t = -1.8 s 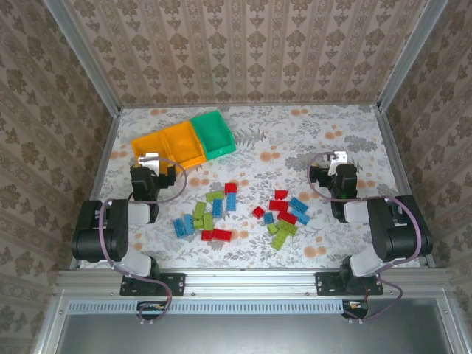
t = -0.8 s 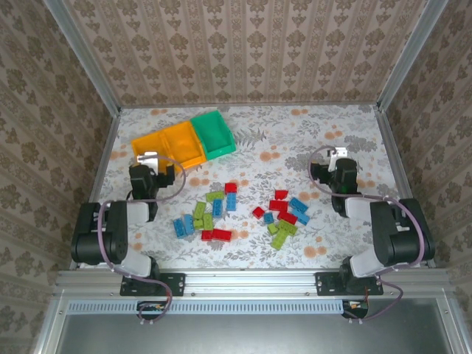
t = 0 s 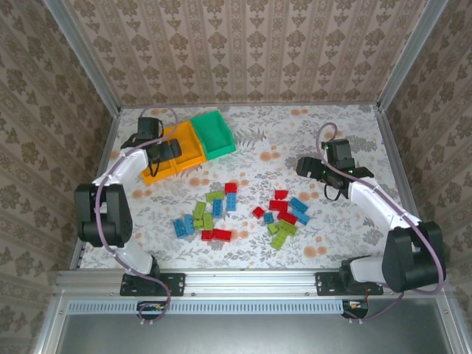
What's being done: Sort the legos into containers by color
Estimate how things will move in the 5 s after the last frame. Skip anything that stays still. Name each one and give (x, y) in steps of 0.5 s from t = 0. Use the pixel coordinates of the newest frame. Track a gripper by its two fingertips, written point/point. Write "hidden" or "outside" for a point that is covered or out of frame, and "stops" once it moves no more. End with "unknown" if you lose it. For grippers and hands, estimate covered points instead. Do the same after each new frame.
linked orange and green bins: (184, 146) (184, 146) (197, 147) (215, 149) (233, 151) (248, 153) stops
robot's left gripper: (152, 158)/(174, 151) (166, 157)/(177, 153) (180, 154)/(185, 153) (199, 154)/(205, 154) (224, 154)/(231, 153) (221, 163)/(243, 158) (184, 154)/(206, 144) (164, 176)/(186, 165) (166, 180)/(189, 171) (182, 181)/(206, 179) (194, 187)/(218, 189)
robot's right gripper: (301, 167)/(324, 172) (284, 190)/(308, 192) (283, 195)/(307, 196) (266, 187)/(290, 187) (246, 190)/(269, 189) (234, 187)/(258, 188) (223, 186)/(245, 186) (227, 189)/(242, 188) (238, 182)/(248, 181) (277, 159)/(287, 160) (272, 157)/(291, 158)

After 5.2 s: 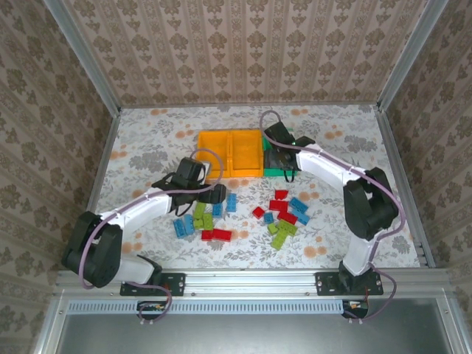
long light blue brick: (232, 202) (232, 202) (233, 203) (236, 202) (213, 159) (207, 154) (212, 157) stops
robot's left gripper: (198, 189)/(221, 192) (218, 192)/(238, 199) (228, 199)/(243, 204) (235, 197)/(241, 199) (211, 156)/(218, 157) (204, 151)/(212, 150) (206, 151)/(220, 151) (198, 157)/(215, 156) (194, 164)/(212, 163) (193, 167)/(210, 167) (192, 169)/(209, 169)
robot's right gripper: (271, 162)/(291, 163) (276, 180)/(298, 181) (293, 184)/(315, 187) (302, 188)/(324, 193) (295, 200)/(317, 204) (293, 202)/(314, 206) (277, 190)/(299, 192) (272, 194)/(292, 195) (274, 197)/(290, 197) (276, 192)/(288, 192) (270, 170)/(286, 171)

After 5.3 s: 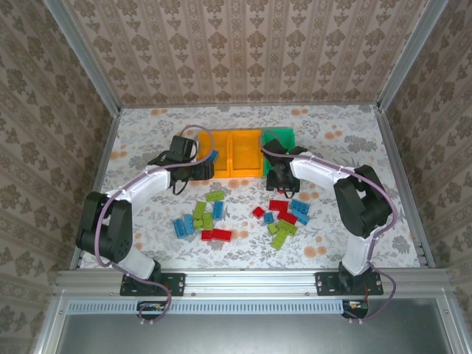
red sloped brick: (282, 190) (282, 190) (282, 190) hidden (285, 162) stops
robot's left gripper: (192, 171)/(209, 170) (192, 172)/(209, 171) (192, 176)/(209, 176) (213, 183)/(230, 187) (241, 205)/(256, 217) (250, 208)/(262, 220) (256, 209)/(261, 214) (263, 166)/(269, 171) (273, 153)/(279, 156) (265, 146)/(284, 149) (244, 147)/(264, 147)
robot's right gripper: (274, 187)/(290, 188) (279, 189)/(288, 190) (282, 184)/(288, 184) (278, 158)/(285, 158) (274, 154)/(294, 155) (282, 160)/(303, 162) (293, 173)/(314, 175) (290, 185)/(311, 187) (290, 192)/(311, 196) (272, 201)/(293, 201) (266, 207)/(288, 208)

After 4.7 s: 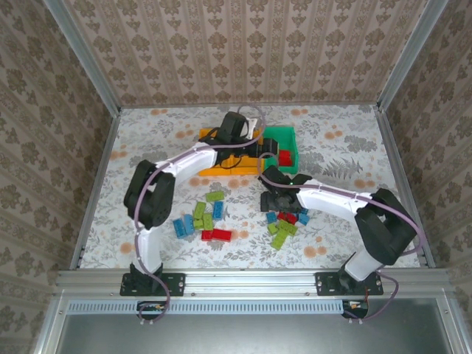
long blue brick: (218, 210) (218, 210) (218, 210) (218, 210) (218, 210) (218, 210) (218, 210) (218, 211) (225, 206) (213, 164) (212, 154)
robot's left gripper: (256, 148)/(276, 149) (240, 153)/(260, 153) (232, 157)/(253, 157) (218, 167)/(240, 168) (210, 186)/(234, 192) (209, 197)/(233, 203) (214, 204)/(232, 209) (216, 207)/(229, 211) (223, 201)/(231, 203) (210, 148)/(217, 149) (206, 144)/(216, 144)
robot's right gripper: (268, 205)/(289, 206) (267, 207)/(288, 208) (266, 206)/(285, 207) (272, 194)/(287, 195) (276, 152)/(291, 155) (273, 148)/(291, 151) (276, 146)/(297, 150) (289, 162)/(311, 165) (297, 193)/(319, 198) (292, 201)/(313, 209) (291, 203)/(313, 211)

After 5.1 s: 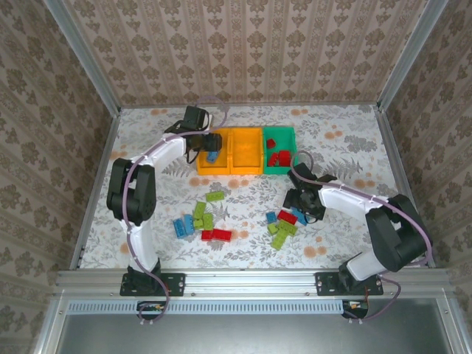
long blue brick: (212, 153) (218, 156) (220, 157) (220, 157) (219, 157) (220, 158) (221, 158) (221, 159) (221, 159) hidden hidden
long blue brick: (299, 207) hidden hidden hidden (220, 138) (216, 142) (211, 146) (208, 149) stops
robot's left gripper: (206, 143)/(217, 144) (204, 149)/(226, 150) (191, 160)/(215, 160) (176, 175)/(201, 172) (173, 187)/(198, 184) (178, 203)/(202, 201) (180, 210)/(205, 209) (174, 207)/(199, 204) (163, 207)/(188, 200) stops
robot's right gripper: (291, 205)/(313, 213) (293, 202)/(308, 207) (267, 165)/(281, 171) (220, 135)/(230, 142) (212, 134)/(222, 143) (210, 133)/(223, 144) (223, 153)/(239, 160) (227, 192)/(244, 184) (216, 199)/(223, 181) (213, 202)/(218, 185) (214, 201)/(217, 191)

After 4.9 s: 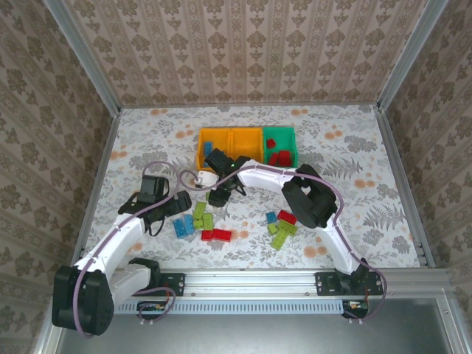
long lime green brick: (215, 196) (220, 190) hidden (249, 159) stops
long lime green brick: (199, 210) (199, 210) (199, 210) (199, 210) (199, 210) (199, 210) (199, 210) (203, 200) (219, 184) (239, 170) (254, 159)
robot's left gripper: (161, 209)/(185, 201) (161, 209)/(185, 201) (173, 204)/(198, 202) (182, 200)/(205, 200) (187, 201)/(207, 201) (192, 203)/(209, 205) (194, 206)/(207, 209) (197, 203)/(205, 204) (219, 163)/(227, 164) (242, 149)/(250, 150) (243, 143)/(259, 144)
robot's right gripper: (214, 202)/(217, 189) (218, 202)/(221, 195) (232, 160)/(238, 156) (243, 152)/(252, 151) (243, 153)/(256, 151) (249, 154)/(264, 153) (262, 150)/(282, 151) (277, 166)/(297, 167) (279, 191)/(299, 192) (267, 217)/(280, 213) (265, 224)/(276, 220)

